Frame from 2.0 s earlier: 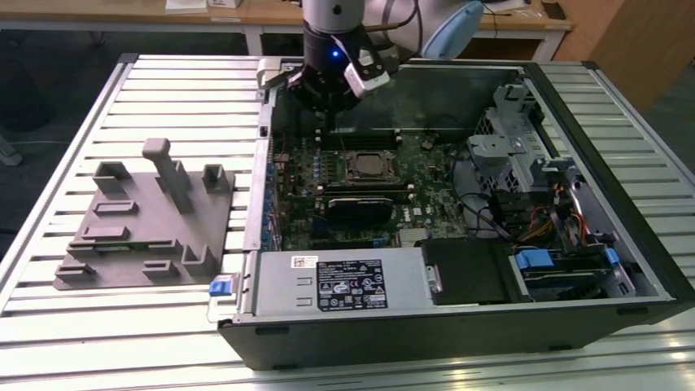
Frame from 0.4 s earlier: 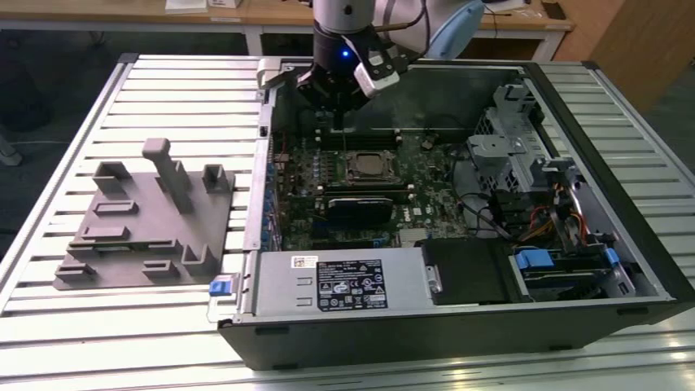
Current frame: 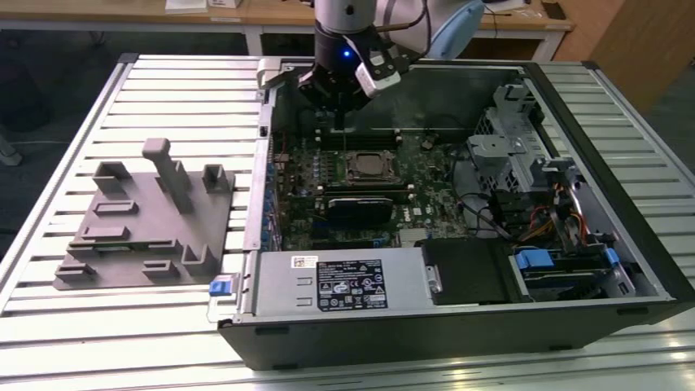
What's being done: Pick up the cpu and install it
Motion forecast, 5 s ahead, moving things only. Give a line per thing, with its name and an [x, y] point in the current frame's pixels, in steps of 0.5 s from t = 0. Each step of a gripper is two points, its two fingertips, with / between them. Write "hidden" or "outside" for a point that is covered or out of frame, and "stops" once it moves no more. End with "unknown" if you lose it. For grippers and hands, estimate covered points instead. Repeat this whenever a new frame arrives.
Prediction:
metal CPU socket lever: [344, 139] [345, 139] [352, 140] [363, 142] stops

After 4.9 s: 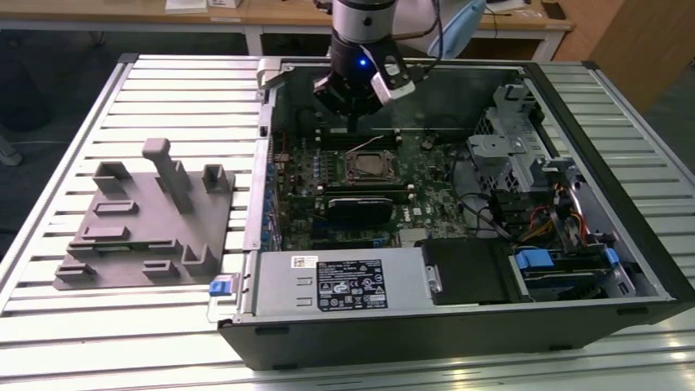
gripper: [351, 135]/[350, 135] [351, 135]/[351, 135] [352, 136]/[352, 136] [353, 137]/[352, 137] [354, 139]/[353, 139] [358, 139]/[357, 139] [360, 140]/[359, 140] [362, 141]/[361, 141] [363, 142]/[363, 142] stops

